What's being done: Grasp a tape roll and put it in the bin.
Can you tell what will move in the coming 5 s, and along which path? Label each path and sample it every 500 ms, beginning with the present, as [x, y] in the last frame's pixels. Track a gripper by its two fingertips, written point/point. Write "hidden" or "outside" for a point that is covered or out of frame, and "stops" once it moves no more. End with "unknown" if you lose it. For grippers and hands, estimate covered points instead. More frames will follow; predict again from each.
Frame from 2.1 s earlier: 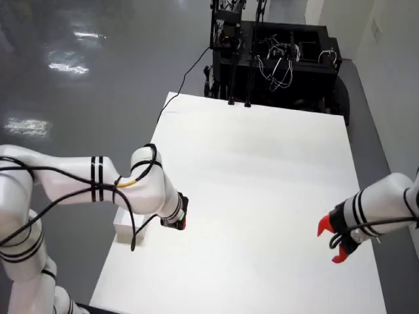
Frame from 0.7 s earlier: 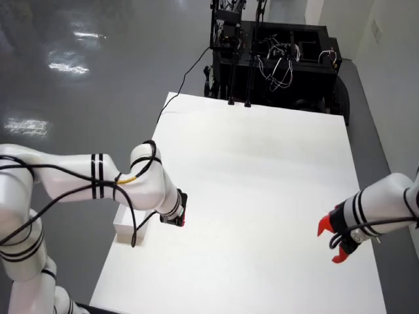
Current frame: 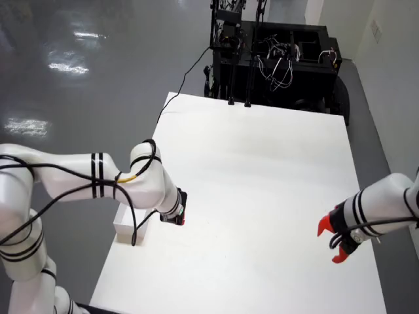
black tape roll: hidden hidden hidden [177, 205] [177, 205] [177, 205] [177, 205] [176, 205] [176, 205] [176, 189] [151, 174]
gripper: [181, 220]/[181, 222] [183, 205]/[178, 229] [183, 192]/[181, 222] [196, 177]/[196, 203] [178, 184]/[179, 207] [174, 192]/[175, 214] [176, 197]/[177, 218] [179, 204]/[179, 216] [179, 212]/[179, 213] [180, 197]/[180, 197] [152, 177]/[152, 177]

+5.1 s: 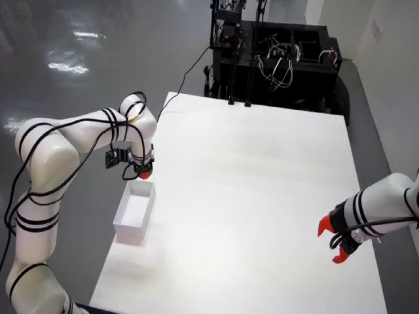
black tape roll: [145, 171] [126, 171] [133, 212] [136, 208] [139, 204] [143, 200] stops
gripper: [146, 176]/[146, 176] [128, 175]/[128, 176] [126, 170]/[127, 183] [140, 176]/[140, 176] [179, 184]/[179, 184] [208, 197]/[208, 197] [215, 198]/[215, 198] [219, 207]/[219, 207] [221, 214]/[221, 214] [219, 208]/[219, 208] [220, 212]/[220, 212]

